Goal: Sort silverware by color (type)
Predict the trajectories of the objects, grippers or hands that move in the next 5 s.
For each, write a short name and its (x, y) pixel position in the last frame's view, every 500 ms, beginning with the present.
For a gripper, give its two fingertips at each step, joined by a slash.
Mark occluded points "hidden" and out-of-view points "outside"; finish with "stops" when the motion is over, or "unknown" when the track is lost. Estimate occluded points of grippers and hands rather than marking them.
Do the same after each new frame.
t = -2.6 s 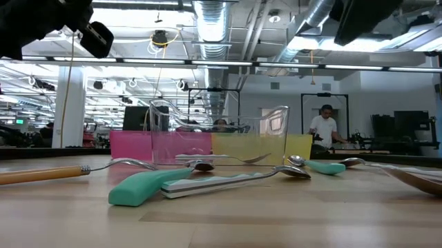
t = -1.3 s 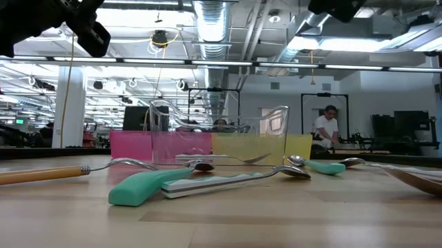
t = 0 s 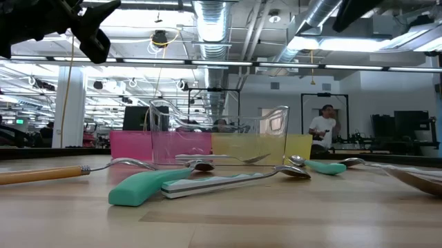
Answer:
robot's left gripper: (118, 1)/outside (122, 4)/outside (122, 5)/outside (125, 11)/outside (125, 12)/outside (126, 19)/(118, 3) (126, 19)/(118, 3) (125, 18)/(118, 1) (126, 19)/(118, 3) (127, 23)/(120, 7) (127, 25)/(120, 9)
robot's right gripper: (345, 24)/(337, 31) outside/(315, 5) (320, 11)/(316, 20) (316, 14)/(312, 22) (315, 15)/(312, 22) (315, 14)/(312, 22) (318, 20)/(314, 27) (322, 15)/(318, 24) (323, 37)/(318, 44) (340, 85)/(340, 92) (383, 119)/(390, 122)

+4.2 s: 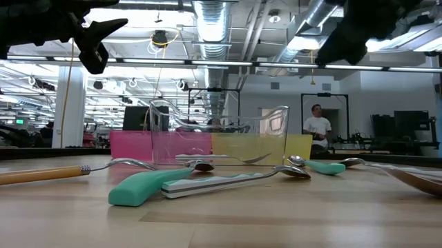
white-handled metal spoon: (394, 167) (394, 167) (394, 167) (394, 167) (394, 167) (393, 167) (387, 167) (385, 167) (381, 163) (357, 139) (321, 101)
robot's left gripper: (126, 19)/(118, 3) (127, 24)/(120, 9) (127, 25)/(120, 10) (127, 30)/(121, 15) stops
robot's right gripper: (319, 55)/(316, 62) (369, 107)/(372, 112) (383, 118)/(391, 122) (386, 133)/(398, 136) (384, 167)/(397, 165) (381, 177)/(395, 175) (388, 181)/(394, 180) (388, 180)/(390, 180) (378, 169)/(381, 169) (367, 136)/(369, 136) (337, 96)/(339, 97)

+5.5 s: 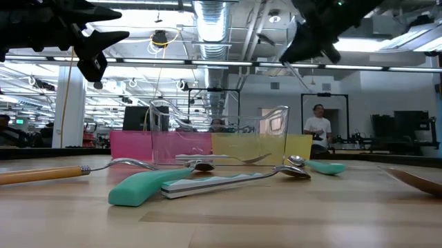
white-handled metal spoon: (285, 64) (265, 35) (246, 36) (224, 41) (209, 55) (212, 74) (214, 79) (217, 83) (220, 87) (222, 89) (221, 100)
robot's left gripper: (127, 33)/(121, 17) (127, 34)/(121, 19) (128, 37)/(122, 22) (128, 37)/(122, 22) (128, 38)/(122, 23) (128, 39)/(123, 25) stops
robot's right gripper: (281, 63)/(283, 64) (259, 27)/(260, 29) (240, 29)/(241, 30) (221, 35)/(222, 37) (204, 56)/(205, 57) (211, 75)/(212, 76) (214, 80)/(215, 81) (215, 83)/(216, 84) (220, 89)/(220, 90) (221, 89)/(221, 90) (221, 101)/(222, 102)

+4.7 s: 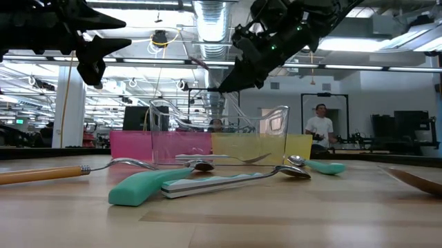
white-handled metal spoon: (222, 90) (221, 102) (219, 116) (220, 125) (221, 126) (222, 128) (222, 129) (220, 141) (216, 155) stops
white-handled metal spoon: (224, 158) (224, 158) (224, 158) (224, 158) (226, 157) (230, 153) (233, 152) (233, 155) (233, 158) stops
robot's right gripper: (220, 91)/(220, 91) (220, 99)/(221, 100) (219, 121)/(219, 121) (219, 126)/(220, 127) (222, 129)/(223, 130) (226, 134)/(227, 134) (226, 133)/(227, 134) (226, 133)/(227, 134) (221, 129)/(222, 129) (210, 101)/(212, 103) (234, 48)/(235, 51)

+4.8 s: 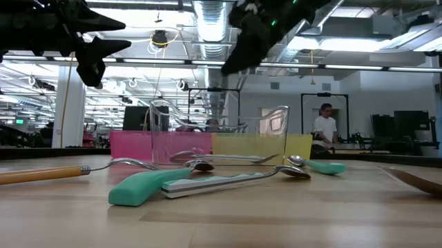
robot's right gripper: (221, 72)/(222, 74) (268, 28)/(268, 31) (321, 35)/(321, 39) (323, 73)/(323, 77) (316, 82)/(316, 86) (315, 81)/(314, 85) (314, 78)/(313, 83) (314, 78)/(313, 83) (313, 82)/(313, 86) (307, 74)/(307, 78) (307, 75)/(307, 80)

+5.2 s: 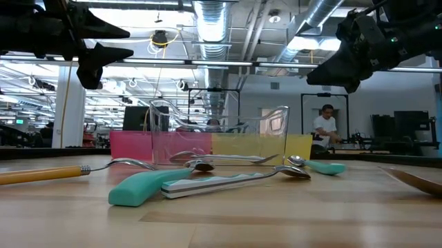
robot's left gripper: (132, 51)/(129, 37) (132, 50)/(129, 35) (131, 39)/(127, 23) (121, 27)/(114, 10) (118, 30)/(111, 14) (119, 32)/(113, 16) (119, 37)/(114, 22) stops
robot's right gripper: (307, 77)/(307, 82) (307, 77)/(307, 81) (303, 64)/(303, 68) (303, 64)/(303, 68) (303, 65)/(303, 70) (305, 72)/(305, 76) (305, 72)/(305, 76) (306, 73)/(305, 77) (306, 73)/(305, 77) (306, 73)/(305, 77) (304, 66)/(303, 71)

